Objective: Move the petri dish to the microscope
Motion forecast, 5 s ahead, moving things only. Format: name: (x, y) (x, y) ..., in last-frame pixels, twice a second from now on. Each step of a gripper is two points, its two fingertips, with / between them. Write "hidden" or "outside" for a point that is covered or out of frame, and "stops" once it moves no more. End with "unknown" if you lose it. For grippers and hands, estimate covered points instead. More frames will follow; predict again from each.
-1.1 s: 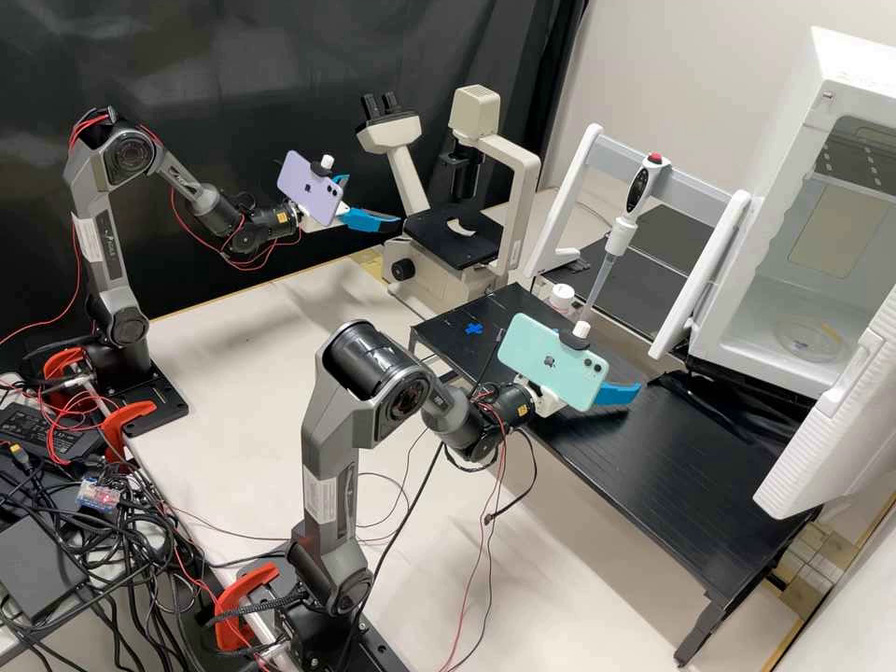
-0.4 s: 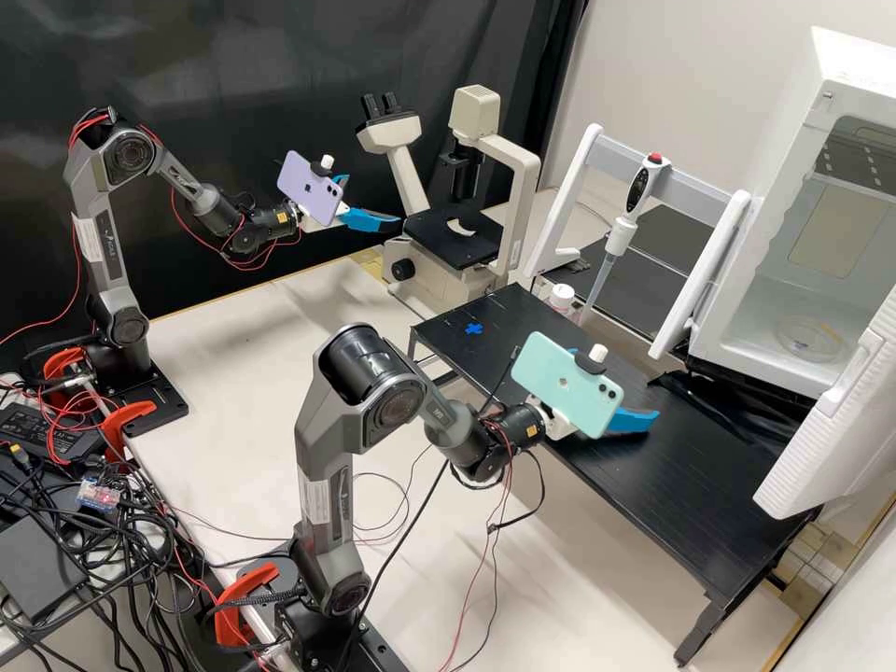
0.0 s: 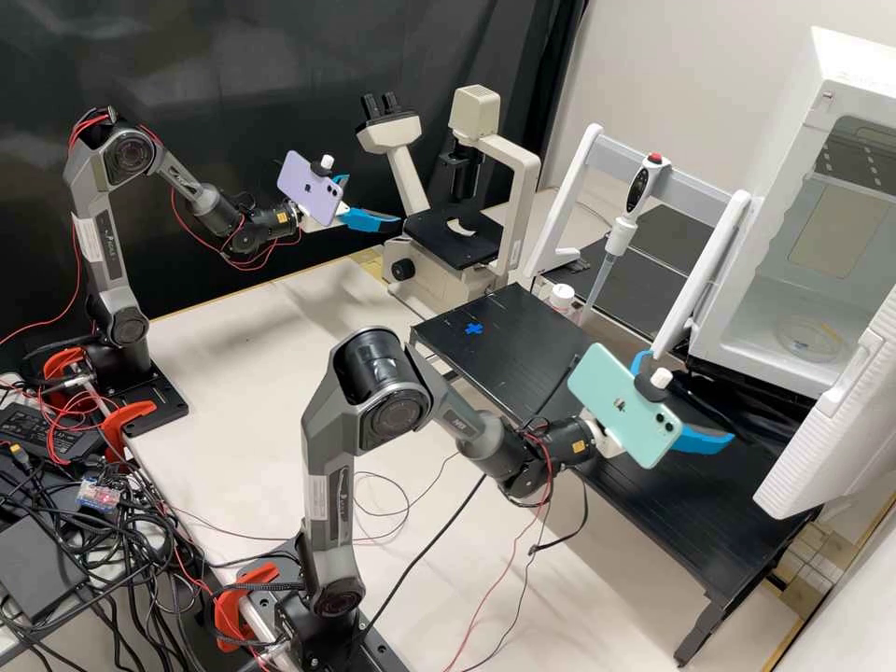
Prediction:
clear petri dish: (809, 337) (809, 337) (809, 337) (809, 337) (809, 337) (809, 337) (808, 336) (807, 335) (801, 356) (783, 378) (701, 359)
robot's right gripper: (730, 438)/(661, 361) (812, 416)/(742, 337) (861, 366)/(787, 296) (850, 355)/(772, 299) (822, 352)/(772, 317) (827, 350)/(776, 316) (836, 352)/(786, 318) (831, 358)/(781, 324) (837, 382)/(787, 343) (827, 404)/(776, 360) (741, 382)/(689, 337)

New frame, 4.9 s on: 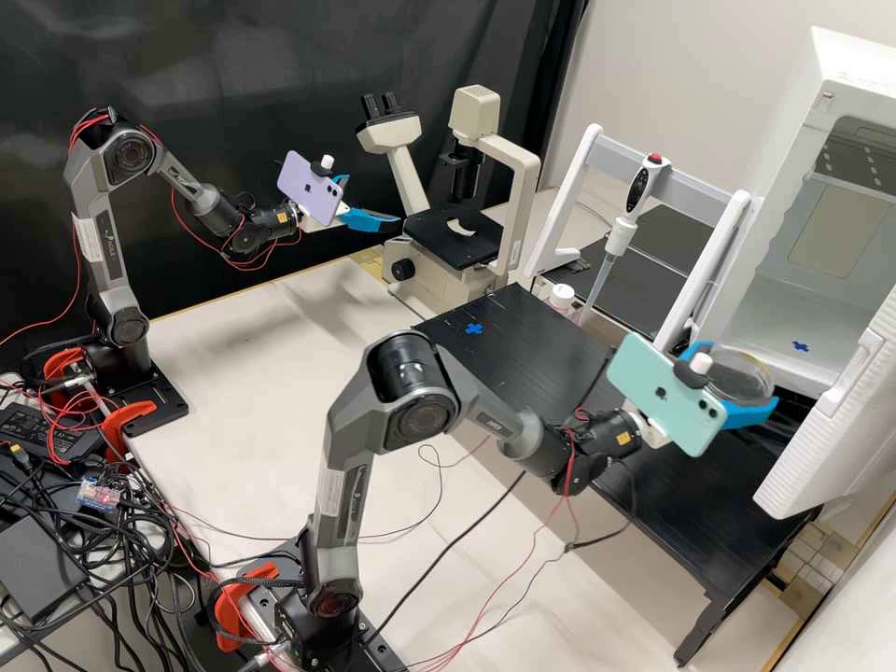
clear petri dish: (736, 377) (561, 290) (483, 249) (437, 231) (432, 224) (443, 222) (457, 220) (465, 221) stops
robot's right gripper: (766, 402)/(715, 356) (599, 303)/(544, 274) (514, 248)/(459, 233) (475, 227)/(424, 219) (463, 223)/(415, 218) (479, 227)/(433, 221) (484, 220)/(439, 214) (503, 238)/(436, 226) (494, 244)/(426, 230) (481, 246)/(407, 234) (528, 268)/(443, 243)

